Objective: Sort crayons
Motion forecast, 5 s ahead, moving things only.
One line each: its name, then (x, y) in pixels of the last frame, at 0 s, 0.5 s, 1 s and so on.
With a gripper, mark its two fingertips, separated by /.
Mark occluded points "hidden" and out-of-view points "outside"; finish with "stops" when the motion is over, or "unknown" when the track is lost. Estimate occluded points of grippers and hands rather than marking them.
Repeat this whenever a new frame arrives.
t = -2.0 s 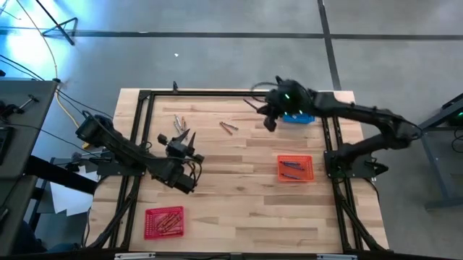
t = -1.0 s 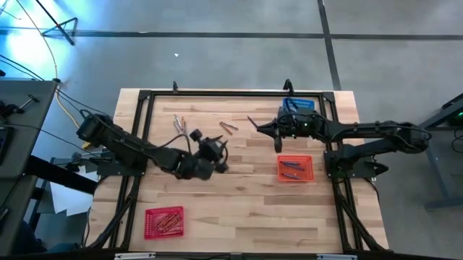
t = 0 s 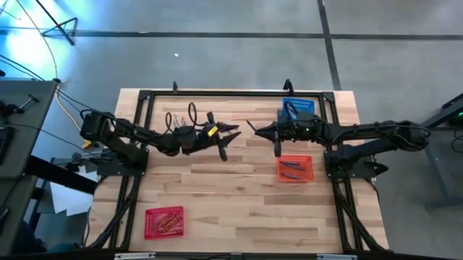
dark crayon: (252, 127) (249, 128) (247, 129) (244, 129) (243, 131) (242, 132) (241, 134) (242, 136) (244, 138) (265, 148) (285, 161)
robot's left gripper: (239, 127)/(241, 131) (241, 130)/(243, 136) (243, 126)/(245, 135) (242, 124)/(245, 133) (243, 126)/(245, 134) (245, 132)/(245, 137) (245, 135)/(245, 135) (245, 136)/(245, 136) (245, 137)/(245, 137) (268, 148)/(268, 148) (289, 162)/(289, 162)
robot's right gripper: (255, 132)/(255, 132) (255, 136)/(255, 136) (249, 134)/(249, 134) (247, 134)/(247, 134) (246, 136)/(246, 136) (243, 138)/(243, 138) (242, 138)/(242, 138) (244, 142)/(245, 135) (270, 143)/(273, 137) (284, 143)/(287, 139) (305, 134)/(310, 130)

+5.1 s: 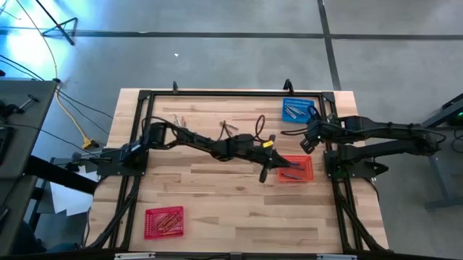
robot's left gripper: (290, 164)/(290, 164) (288, 166)/(288, 167) (287, 160)/(287, 163) (281, 159)/(281, 162) (245, 139)/(245, 142) (234, 124)/(235, 126) (231, 122)/(231, 125) (229, 121)/(229, 124) (227, 124)/(227, 126) (226, 126)/(226, 126) (232, 119)/(232, 119)
robot's right gripper: (305, 134)/(310, 130) (307, 135)/(311, 130) (306, 135)/(311, 130) (305, 135)/(310, 131) (301, 132)/(305, 127) (299, 132)/(303, 127) (296, 131)/(300, 126) stops

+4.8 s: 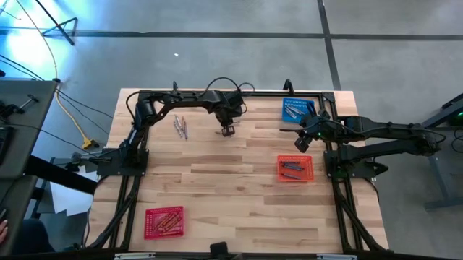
gray crayon: (231, 123) (234, 122) (252, 131) (254, 131) (259, 129) (263, 130) (264, 132) stops
robot's left gripper: (228, 123)/(228, 123) (235, 120)/(235, 120) (248, 130)/(248, 130) (253, 123)/(253, 123) (263, 128)/(263, 128) (263, 131)/(263, 131) (264, 131)/(264, 131) (264, 134)/(264, 134) stops
robot's right gripper: (295, 130)/(299, 125) (295, 129)/(300, 124) (284, 126)/(289, 122) (272, 130)/(275, 124) (275, 128)/(277, 122) (277, 128)/(278, 122) (262, 136)/(263, 129) (262, 136)/(263, 129) (266, 135)/(267, 128) (262, 135)/(262, 128) (260, 134)/(261, 128)

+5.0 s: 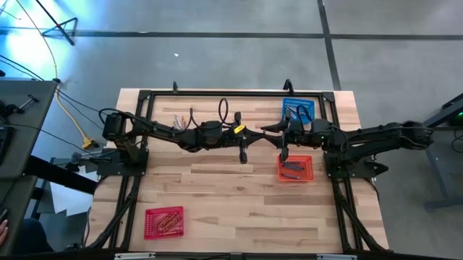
gray crayon: (263, 134) (263, 134) hidden (294, 114) (295, 114) (296, 113) hidden hidden (296, 113) stops
robot's left gripper: (265, 136)/(265, 136) (264, 134)/(265, 136) (261, 126)/(263, 133) (261, 129)/(263, 136) (260, 129)/(263, 136) (255, 132)/(257, 138) (236, 128)/(238, 134) (227, 134)/(227, 139) (224, 132)/(224, 137) stops
robot's right gripper: (260, 134)/(261, 128) (260, 130)/(261, 130) (283, 106)/(283, 106) (294, 105)/(294, 105) (294, 109)/(296, 108) (292, 107)/(296, 104) (277, 114)/(279, 110) (276, 136)/(278, 131) stops

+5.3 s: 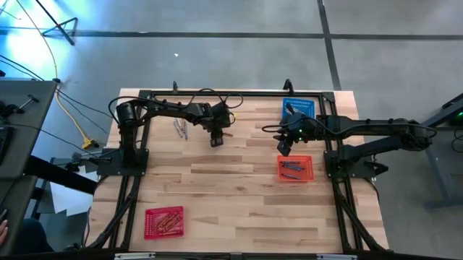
brown crayon: (224, 133) (227, 128) (229, 122) (231, 117) (227, 130) (189, 174) (171, 207) hidden hidden hidden hidden
robot's left gripper: (219, 133)/(220, 137) (219, 136)/(219, 136) (221, 135)/(221, 135) (228, 120)/(228, 120) (230, 130)/(230, 130) (189, 173)/(189, 173) (161, 218)/(161, 218) (158, 229)/(159, 229) (163, 229)/(163, 229) stops
robot's right gripper: (274, 137)/(277, 132) (274, 137)/(277, 132) (274, 137)/(277, 132) (277, 129)/(281, 124) (285, 131)/(289, 127) (273, 129)/(276, 125) (270, 130)/(273, 125) (269, 131)/(272, 127) stops

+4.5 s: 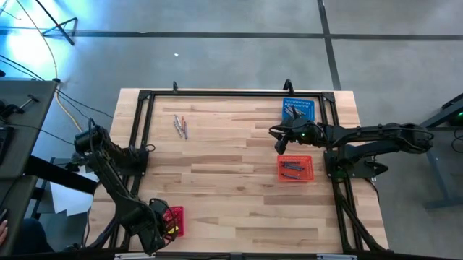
robot's left gripper: (161, 230)/(162, 231) (161, 231)/(162, 231) (164, 230)/(165, 230) (164, 229)/(165, 229) (164, 227)/(165, 227) (170, 222)/(171, 222) (169, 222)/(170, 223) (167, 223)/(170, 224) (168, 216)/(172, 218) (197, 162)/(200, 164) (203, 140)/(206, 141)

